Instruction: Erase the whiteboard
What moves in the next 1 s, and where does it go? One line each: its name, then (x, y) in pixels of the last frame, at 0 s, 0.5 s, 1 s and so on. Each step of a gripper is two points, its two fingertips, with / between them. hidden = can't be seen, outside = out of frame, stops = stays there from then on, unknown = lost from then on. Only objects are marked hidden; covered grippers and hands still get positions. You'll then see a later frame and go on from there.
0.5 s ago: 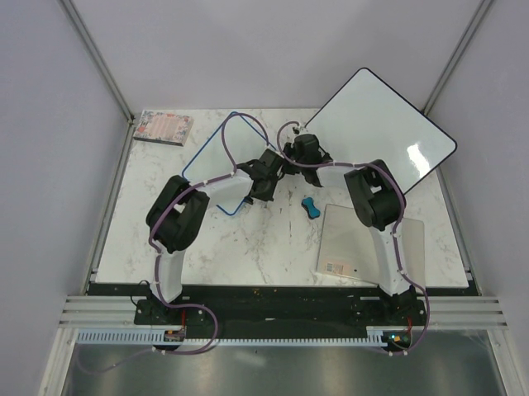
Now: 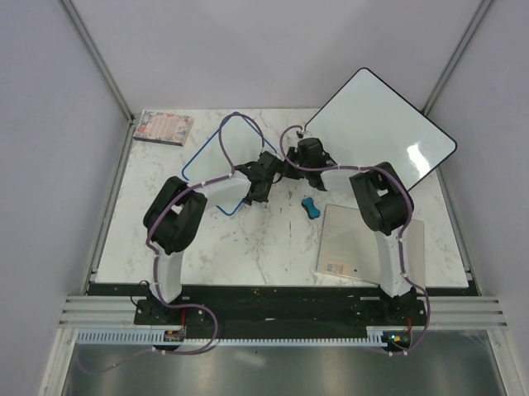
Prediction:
robot's left gripper: (257, 197)/(257, 197) (262, 191)/(271, 195) (263, 174)/(285, 186)
robot's right gripper: (279, 170)/(281, 171) (293, 174)/(303, 175) (308, 162)/(332, 164)

